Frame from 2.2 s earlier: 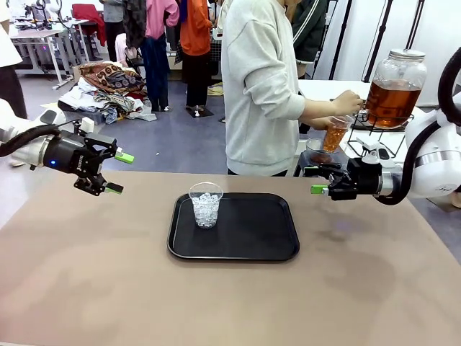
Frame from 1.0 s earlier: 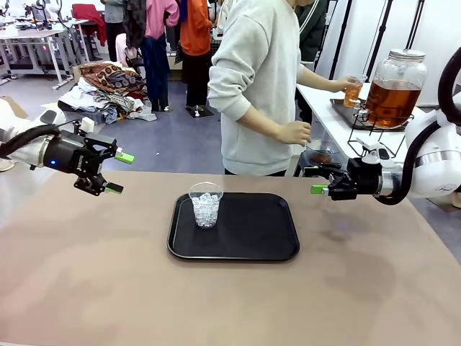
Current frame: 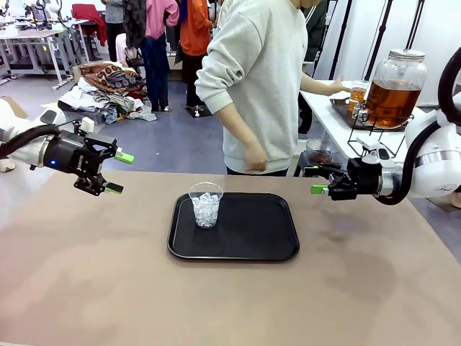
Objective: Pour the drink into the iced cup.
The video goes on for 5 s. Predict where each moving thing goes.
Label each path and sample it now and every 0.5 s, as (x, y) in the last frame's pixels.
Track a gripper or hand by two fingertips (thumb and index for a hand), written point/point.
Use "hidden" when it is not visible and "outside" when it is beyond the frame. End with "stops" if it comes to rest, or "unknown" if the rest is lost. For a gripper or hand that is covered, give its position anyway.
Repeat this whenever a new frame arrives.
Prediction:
hand on the left: (265, 163)/(261, 169) (245, 165)/(241, 172) (225, 168)/(220, 174) (205, 170)/(200, 177) (191, 171)/(187, 179) (193, 171)/(190, 179) (203, 170)/(199, 176) (206, 169)/(203, 175) (204, 169)/(202, 175) (200, 170)/(197, 175) (196, 170)/(193, 176)
hand on the right: (351, 90)/(341, 78) (328, 113)/(323, 106) (306, 137)/(305, 135) (283, 160)/(287, 163) (256, 156)/(259, 158) (229, 162)/(219, 175) (225, 166)/(210, 185) (223, 167)/(208, 186) stops
robot's left gripper: (132, 163)/(123, 189) (132, 163)/(123, 189) (132, 163)/(123, 189) (132, 163)/(123, 189) (132, 163)/(123, 189) (132, 163)/(123, 189) (132, 163)/(123, 189) (132, 163)/(123, 189) (132, 163)/(123, 189) (132, 160)/(124, 183) (135, 164)/(129, 173)

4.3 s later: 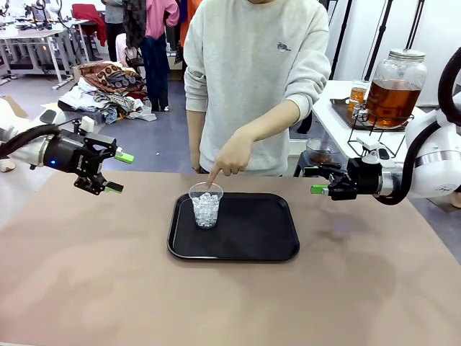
hand on the right: (222, 168)/(207, 187) (222, 167)/(207, 187) (221, 167)/(207, 186) (221, 167)/(207, 186) (222, 167)/(208, 186) (222, 167)/(208, 187) (222, 167)/(208, 187) (222, 168)/(208, 187) (223, 168)/(209, 187) (227, 163)/(212, 181) (235, 151)/(220, 164)
robot's left gripper: (132, 162)/(123, 188) (134, 161)/(128, 175) (135, 166)/(129, 173) (135, 166)/(131, 172) (147, 171)/(146, 161) (155, 185)/(154, 172) (154, 183)/(153, 170) (157, 193)/(158, 177) (161, 202)/(165, 184) (167, 208)/(171, 190) (167, 208)/(171, 190)

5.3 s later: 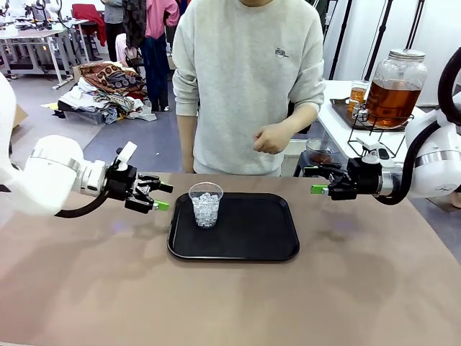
clear plastic cup with ice: (206, 205) (206, 205) (206, 205) (206, 205) (206, 205) (206, 205) (207, 205) (207, 205) (208, 205) (211, 203) (213, 187)
hand on the right: (255, 140)/(255, 149) (274, 163)/(276, 170) (280, 173)/(284, 179) stops
robot's left gripper: (169, 209)/(173, 190) (176, 215)/(181, 196) (181, 219)/(185, 200) (185, 218)/(188, 199) (191, 220)/(195, 201) (196, 219)/(199, 200) (203, 216)/(205, 197) (207, 215)/(209, 197) (212, 215)/(213, 197) (216, 212)/(216, 199) (218, 203)/(218, 192)

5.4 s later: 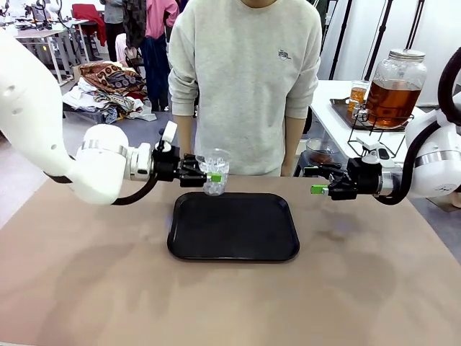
clear plastic cup with ice: (215, 172) (219, 150) (218, 151) (218, 151) (218, 151) (219, 151) (219, 151) (219, 151) (218, 151) (219, 148) (222, 145)
hand on the left: (193, 172)/(190, 179) (197, 170)/(192, 177) (218, 133)/(210, 138) (238, 105)/(220, 102) (245, 132)/(209, 130) (239, 141)/(209, 139) (239, 141)/(205, 142) (239, 140)/(205, 143) (238, 139)/(205, 143) (239, 136)/(207, 139) (240, 133)/(209, 137)
hand on the right: (281, 175)/(285, 182) (283, 176)/(287, 182) (287, 176)/(290, 182) (288, 175)/(291, 182) stops
robot's left gripper: (221, 178)/(220, 167) (226, 158)/(224, 147) (225, 159)/(224, 149) (225, 159)/(224, 149) (225, 159)/(224, 149) (225, 159)/(224, 149) (225, 159)/(224, 149) (225, 159)/(224, 149) (224, 160)/(222, 147) (211, 161)/(210, 146) (188, 173)/(188, 156)

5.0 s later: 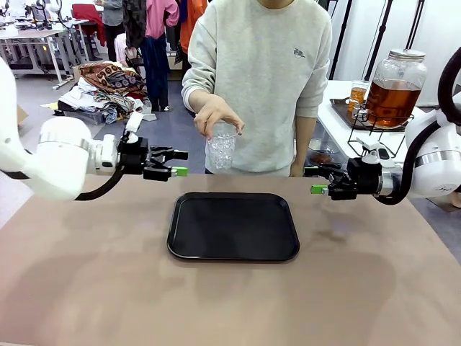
clear plastic cup with ice: (222, 145) (223, 146) (225, 147) (242, 140) (276, 127) (314, 121) (330, 128) (337, 129) (343, 130) (348, 131) (348, 132)
hand on the left: (240, 133)/(209, 137) (241, 135)/(210, 138) (243, 136)/(212, 140) (259, 126)/(237, 134) (288, 112)/(281, 122) (337, 108)/(330, 117) (356, 104)/(354, 114) (360, 101)/(358, 110) (363, 99)/(363, 106) (365, 97)/(367, 102) (366, 97)/(368, 102)
hand on the right: (290, 175)/(293, 181) (290, 175)/(294, 181) (290, 175)/(294, 181) (288, 163)/(292, 169) (287, 132)/(292, 140) (306, 122)/(317, 120) (327, 131)/(337, 124) (333, 132)/(343, 126) (339, 133)/(349, 128) (343, 134)/(353, 129) (343, 134)/(353, 129)
robot's left gripper: (188, 173)/(188, 156) (168, 182)/(171, 164) stops

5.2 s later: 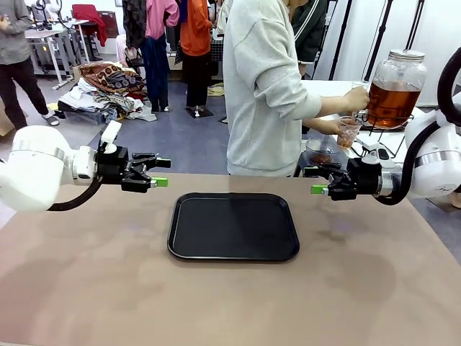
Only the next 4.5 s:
clear plastic cup with ice: (348, 132) (348, 132) (348, 132) (348, 132) (347, 133) (346, 133) (339, 128) (331, 115) (354, 102) (354, 107)
hand on the left: (367, 97)/(368, 102) (367, 97)/(368, 102) (367, 97)/(368, 102) (367, 97)/(368, 102) (367, 96)/(368, 102) (363, 91)/(366, 98) (353, 92)/(357, 97) (333, 103)/(338, 109) (306, 133)/(306, 138) (292, 141)/(294, 146)
hand on the right: (343, 133)/(353, 129) (342, 133)/(353, 129) (342, 133)/(353, 129) (342, 133)/(353, 129) (342, 133)/(352, 130) (341, 134)/(351, 130) (335, 129)/(345, 124) (326, 114)/(336, 110) (358, 101)/(359, 93) (357, 111)/(359, 105)

